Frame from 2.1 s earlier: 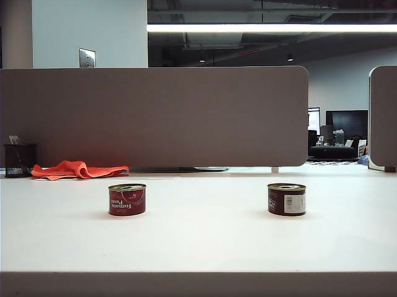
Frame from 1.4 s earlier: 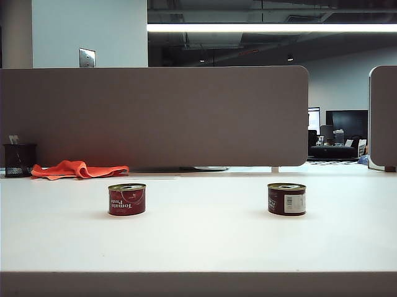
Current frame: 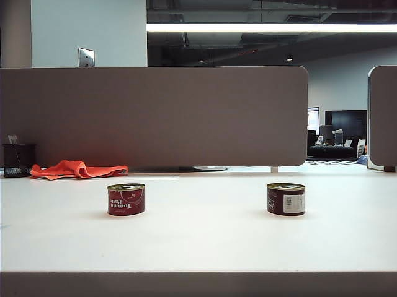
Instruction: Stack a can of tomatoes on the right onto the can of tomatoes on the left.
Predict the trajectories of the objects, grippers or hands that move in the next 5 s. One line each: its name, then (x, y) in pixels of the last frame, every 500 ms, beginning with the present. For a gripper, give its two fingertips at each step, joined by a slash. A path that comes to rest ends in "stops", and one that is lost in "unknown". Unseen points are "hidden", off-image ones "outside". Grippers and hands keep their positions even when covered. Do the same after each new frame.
dark red tomato paste can with barcode label: (287, 199) (287, 199) (287, 199) (287, 199) (287, 199) (282, 191) (273, 174) (263, 156) (200, 125) (142, 130) (131, 150)
robot's left gripper: outside outside (5, 12)/outside (4, 14)/outside (4, 14)/outside (4, 14)/outside (4, 14)/outside outside outside/(10, 25) outside/(3, 31) outside/(3, 31)
robot's right gripper: outside (313, 63)/(356, 64) (273, 134)/(321, 137) (266, 164)/(313, 166) (265, 195)/(312, 196) (266, 196)/(309, 198) (272, 196)/(303, 197) (252, 156)/(281, 159) (176, 85)/(203, 93) (129, 127)/(159, 130) (118, 149)/(149, 148)

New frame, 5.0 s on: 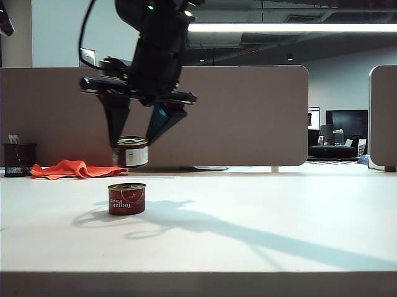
dark red tomato paste can with barcode label: (130, 152) (126, 159) (128, 165) (127, 169) (128, 175) stops
robot's left gripper: outside/(3, 31) outside/(2, 32) outside/(1, 34) outside/(1, 34) outside/(1, 34) outside outside outside outside outside outside
robot's right gripper: (116, 149)/(147, 148) (115, 160)/(146, 157) (115, 163)/(146, 159) (110, 164)/(145, 161) (107, 160)/(148, 158) (184, 49)/(184, 49) outside outside outside outside outside

